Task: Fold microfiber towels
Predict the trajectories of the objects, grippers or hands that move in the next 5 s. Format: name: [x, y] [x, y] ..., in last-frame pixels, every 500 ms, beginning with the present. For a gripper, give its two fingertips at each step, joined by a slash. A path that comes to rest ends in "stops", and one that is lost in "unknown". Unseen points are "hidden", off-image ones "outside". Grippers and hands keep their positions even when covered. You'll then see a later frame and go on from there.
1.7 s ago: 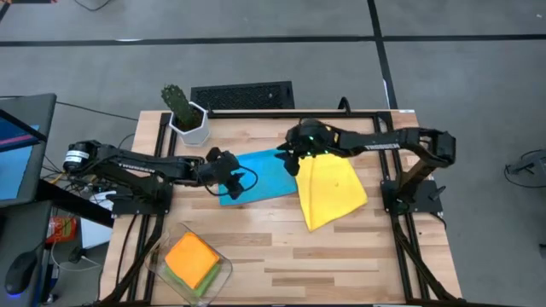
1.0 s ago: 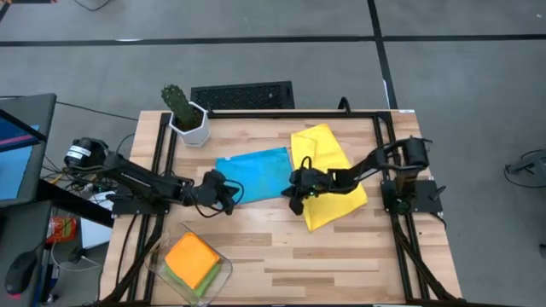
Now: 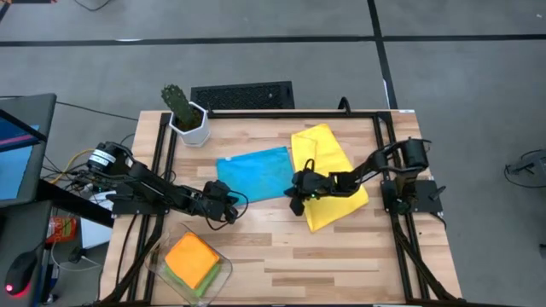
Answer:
robot's left gripper: [237, 200]/[237, 200] [239, 200]/[239, 200] [248, 187]/[248, 187] [268, 195]/[268, 195] [276, 206]/[276, 206] [271, 194]/[271, 194] [273, 199]/[273, 199] stops
robot's right gripper: [284, 193]/[284, 192] [284, 189]/[285, 187] [292, 190]/[292, 188] [293, 194]/[293, 192] [294, 186]/[294, 184] [295, 191]/[295, 189] [298, 192]/[299, 190] [296, 195]/[296, 192] [297, 189]/[297, 187] [297, 201]/[296, 191] [297, 196]/[298, 194]

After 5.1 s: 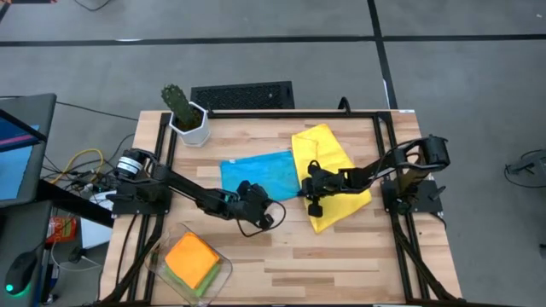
blue microfiber towel: [260, 179] [258, 181] [257, 181] [257, 181] [257, 181] [258, 181] [258, 182] [256, 183] [253, 186] stops
robot's left gripper: [273, 202]/[273, 202] [269, 206]/[269, 206] [265, 204]/[265, 204] [272, 202]/[272, 202] [271, 206]/[271, 206] [277, 195]/[277, 195] [282, 204]/[282, 204] [265, 201]/[265, 201] [249, 204]/[249, 204] [249, 203]/[249, 203] [256, 205]/[256, 205]
robot's right gripper: [298, 195]/[298, 195] [290, 198]/[290, 197] [289, 200]/[289, 199] [291, 200]/[291, 199] [291, 200]/[291, 199] [292, 201]/[292, 200] [292, 201]/[292, 200] [290, 201]/[290, 200] [279, 202]/[278, 200] [270, 204]/[270, 203] [270, 207]/[270, 206]

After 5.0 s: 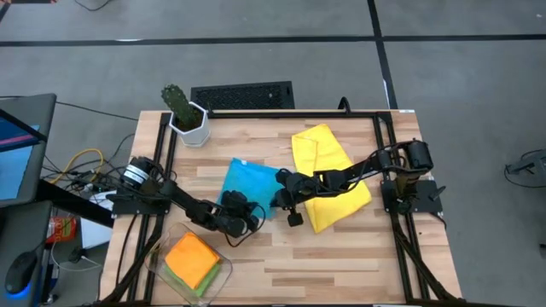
robot's left gripper: [256, 205]/[256, 205] [264, 204]/[264, 204] [267, 205]/[267, 205] [269, 209]/[269, 209] [268, 220]/[268, 220] [266, 209]/[266, 209] [268, 205]/[268, 205] [264, 210]/[264, 210] [266, 207]/[266, 207] [267, 210]/[267, 210] [264, 213]/[264, 213]
robot's right gripper: [270, 207]/[270, 206] [268, 210]/[268, 209] [266, 206]/[266, 204] [266, 205]/[266, 203] [263, 206]/[262, 200] [262, 185]/[262, 177] [281, 199]/[281, 193] [274, 218]/[274, 213] [271, 217]/[271, 213] [270, 189]/[271, 185] [271, 180]/[273, 177]

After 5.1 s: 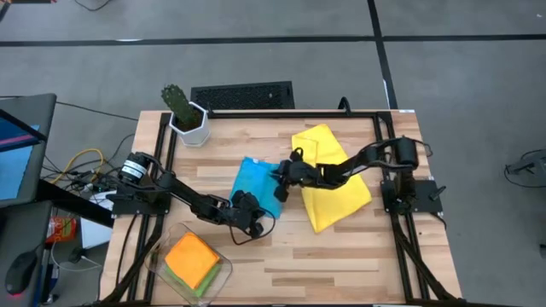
robot's left gripper: [264, 213]/[264, 213] [264, 213]/[264, 213] [265, 206]/[265, 206] [230, 201]/[232, 202] [226, 197]/[233, 200] [231, 199]/[233, 200] [236, 204]/[236, 204] [237, 198]/[237, 198] stops
robot's right gripper: [270, 177]/[272, 173] [272, 207]/[273, 203] [274, 208]/[275, 205] [272, 210]/[273, 207] [270, 213]/[271, 210] [264, 213]/[264, 210] [262, 216]/[263, 213] [261, 206]/[262, 203] [263, 201]/[264, 198] [270, 176]/[271, 175] [265, 179]/[266, 179]

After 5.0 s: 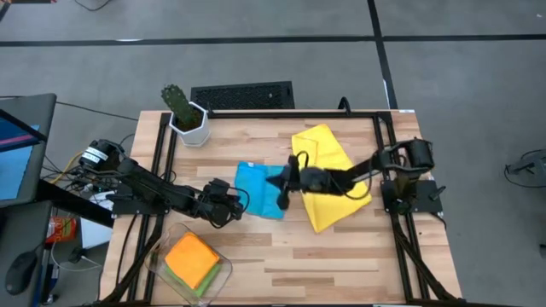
blue microfiber towel: [260, 189] [260, 189] [260, 189] [261, 191] [264, 193] [275, 195] [279, 195] stops
robot's left gripper: [240, 197]/[240, 197] [241, 196]/[241, 196] [241, 199]/[241, 199] [245, 205]/[245, 205] [255, 199]/[255, 199] [278, 210]/[278, 210] [292, 210]/[292, 210] [297, 202]/[297, 202] [297, 203]/[297, 203] [298, 202]/[300, 204] [300, 192]/[305, 196]
robot's right gripper: [265, 179]/[266, 179] [266, 208]/[267, 208] [262, 216]/[262, 215] [259, 204]/[260, 203] [291, 183]/[291, 182] [303, 190]/[303, 189] [306, 199]/[306, 198] [309, 209]/[309, 208] [305, 217]/[305, 216] stops

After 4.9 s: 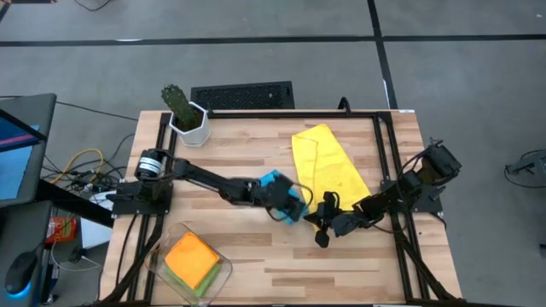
robot's left gripper: [300, 199]/[305, 203] [282, 184]/[286, 188] [276, 192]/[279, 196] [272, 187]/[275, 190] [276, 185]/[279, 189] [277, 184]/[280, 187] [278, 180]/[282, 183] [276, 171]/[280, 175] [277, 163]/[282, 167] [271, 160]/[279, 171] [269, 162]/[276, 174]
robot's right gripper: [304, 218]/[304, 217] [293, 210]/[293, 209] [300, 201]/[300, 200] [290, 213]/[290, 212] [294, 219]/[294, 218] [296, 213]/[297, 212] [303, 215]/[303, 214] stops

